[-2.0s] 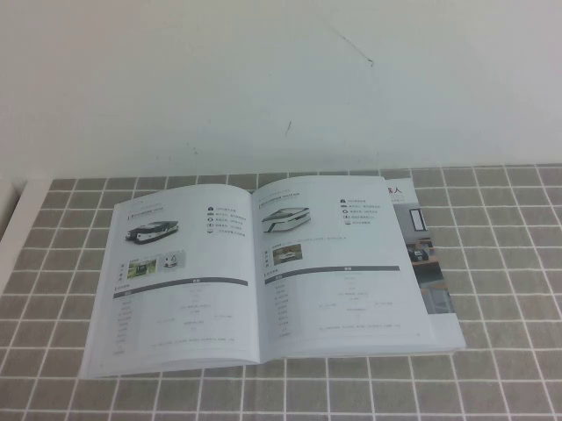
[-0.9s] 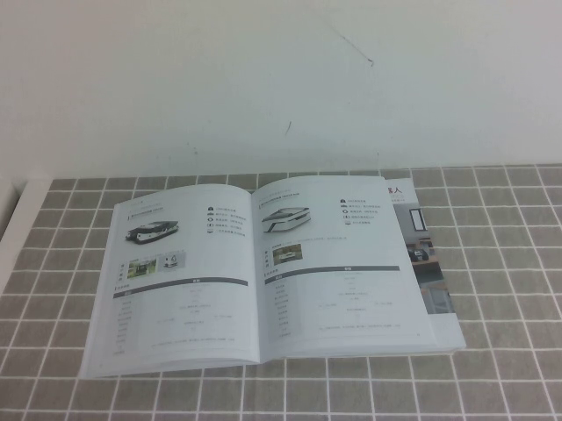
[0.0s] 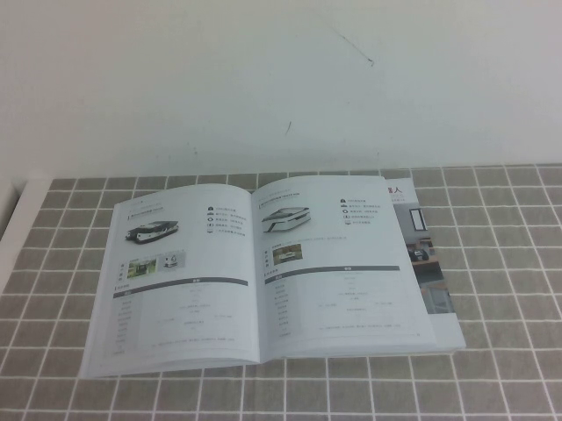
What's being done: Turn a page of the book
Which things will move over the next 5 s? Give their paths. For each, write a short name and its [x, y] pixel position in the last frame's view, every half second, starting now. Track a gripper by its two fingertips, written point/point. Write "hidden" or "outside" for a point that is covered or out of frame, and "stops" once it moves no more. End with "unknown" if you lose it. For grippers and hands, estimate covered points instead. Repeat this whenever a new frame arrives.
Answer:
robot's left gripper: outside outside outside outside outside [95, 240]/[95, 240] [190, 241]/[190, 241] [205, 276]/[205, 276] [209, 317]/[209, 317] stops
robot's right gripper: outside outside outside outside outside outside [482, 192]/[482, 192] [412, 245]/[423, 241] [411, 271]/[424, 267] [404, 275]/[423, 271] [396, 284]/[414, 281]

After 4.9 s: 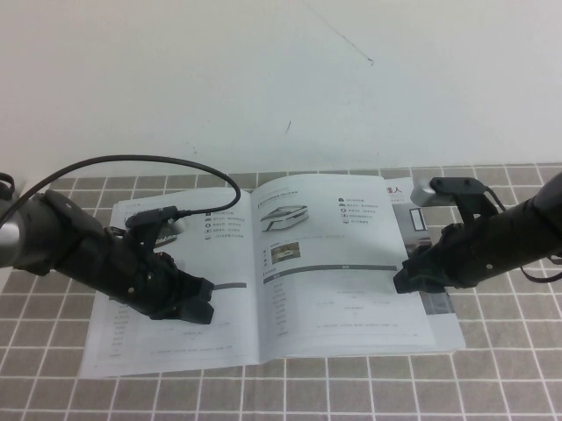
white printed book page: [335, 265] [334, 265] [334, 265] [333, 264] [328, 260] [330, 261] [333, 263] [333, 264] [325, 258] [329, 261] [331, 263]
robot's right gripper: [399, 285]/[417, 282] [382, 274]/[400, 272] [388, 274]/[406, 272] [391, 272]/[409, 269] [384, 276]/[401, 273] [360, 262]/[375, 261] [385, 270]/[402, 266] [389, 280]/[407, 277] [373, 274]/[389, 272] [361, 274]/[376, 273] [377, 263]/[393, 260]

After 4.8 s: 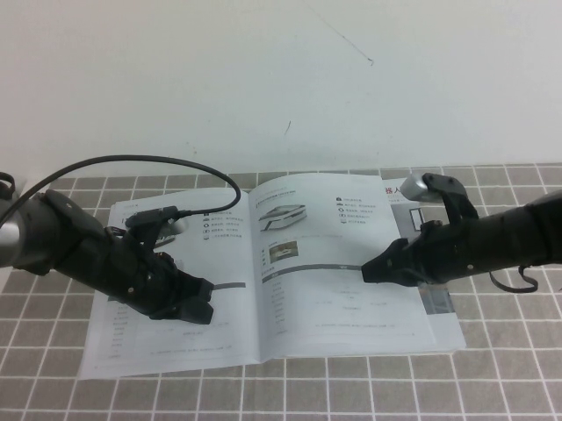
white printed book page: [333, 264] [329, 262] [326, 259] [322, 257] [326, 259] [330, 263] [331, 264] [330, 262] [328, 260] [322, 253] [316, 241]
robot's right gripper: [364, 273]/[379, 272] [390, 266]/[407, 261] [393, 281]/[410, 276] [377, 278]/[393, 275] [370, 269]/[386, 267] [377, 269]/[393, 267] [389, 276]/[407, 272] [392, 274]/[410, 270] [390, 276]/[407, 273] [379, 274]/[396, 272] [365, 237]/[381, 236]

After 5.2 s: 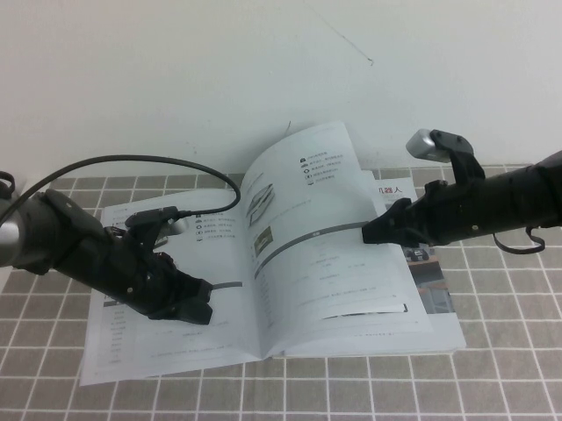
white printed book page: [314, 235] [290, 218] [270, 214] [262, 213] [243, 215] [230, 217] [229, 220] [228, 222] [228, 222] [232, 221] [236, 220]
robot's left gripper: [206, 318]/[206, 318] [207, 318]/[207, 318] [206, 319]/[206, 319] [214, 319]/[214, 319] [222, 263]/[222, 263] [214, 257]/[214, 257] stops
robot's right gripper: [363, 235]/[378, 234] [319, 209]/[330, 209] [296, 207]/[307, 204] [291, 208]/[303, 205] [288, 212]/[298, 207] [321, 244]/[338, 236] [391, 154]/[408, 152] [272, 288]/[273, 287] [269, 331]/[270, 329] [240, 333]/[261, 303] [227, 335]/[248, 304]

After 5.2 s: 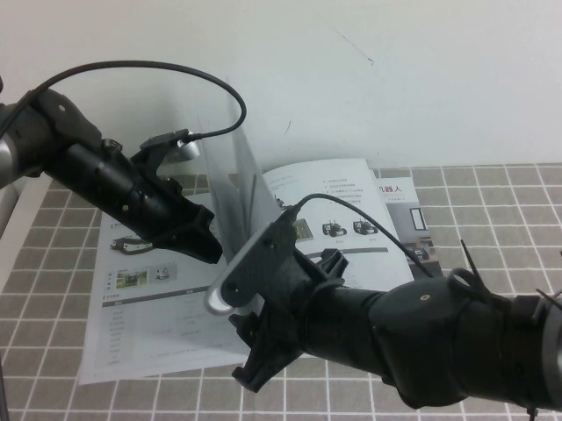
white printed book page: [237, 219] [243, 223] [249, 226] [204, 231] [168, 264] [170, 279] stops
robot's left gripper: [216, 257]/[216, 257] [216, 257]/[216, 257] [216, 256]/[216, 256] [157, 122]/[157, 122] [158, 135]/[158, 135] [195, 263]/[195, 263] [203, 275]/[203, 275] [179, 133]/[179, 133] [16, 108]/[16, 108] outside outside
robot's right gripper: [237, 324]/[259, 295] [290, 300]/[314, 272] [268, 269]/[272, 266] [216, 279]/[216, 279] [223, 299]/[223, 298] [302, 242]/[302, 242] [310, 267]/[310, 267] [426, 22]/[426, 22] outside outside outside

